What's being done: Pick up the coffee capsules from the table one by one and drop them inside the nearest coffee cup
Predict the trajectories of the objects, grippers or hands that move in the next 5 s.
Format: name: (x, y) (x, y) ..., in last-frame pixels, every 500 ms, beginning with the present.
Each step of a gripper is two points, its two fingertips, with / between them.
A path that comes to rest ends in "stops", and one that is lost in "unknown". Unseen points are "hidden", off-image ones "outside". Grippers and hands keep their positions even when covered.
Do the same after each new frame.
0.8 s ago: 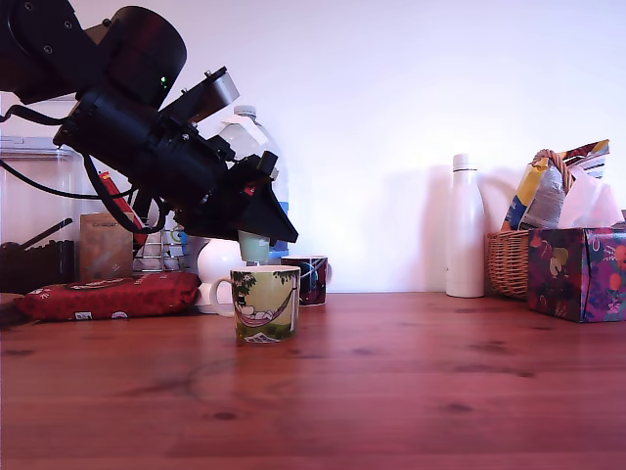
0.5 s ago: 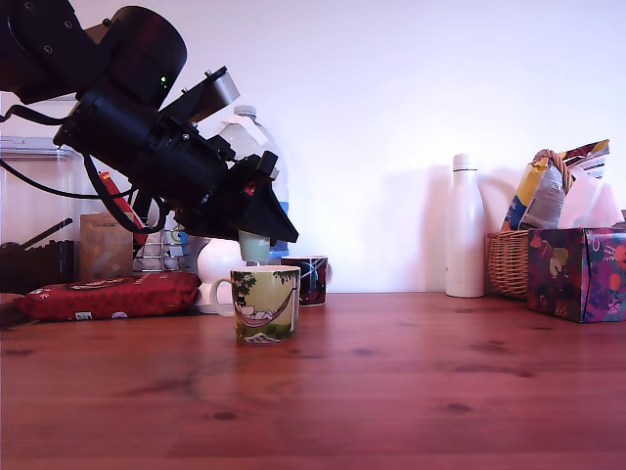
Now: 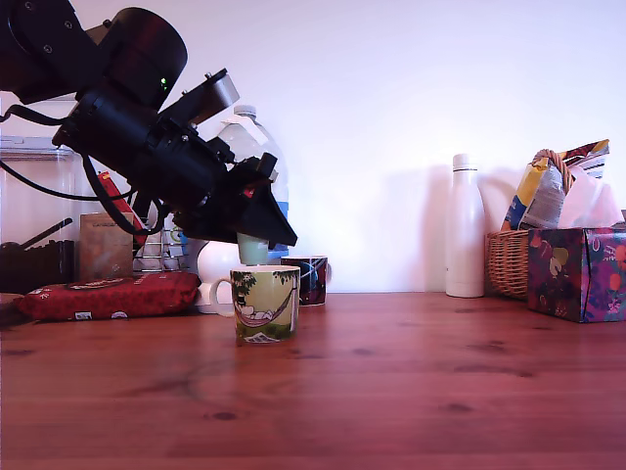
pale green coffee capsule: (253, 247) (210, 223) (227, 211) (243, 214) (256, 219) hidden hidden hidden hidden hidden hidden
gripper: (275, 245)/(294, 242) (232, 225)/(249, 221) (248, 193)/(264, 188) (262, 233)/(278, 228) (272, 228)/(288, 223) (276, 227)/(296, 221) (270, 228)/(302, 219) (282, 226)/(292, 223) (247, 171)/(248, 171) (139, 181)/(139, 181) (26, 225)/(26, 225)

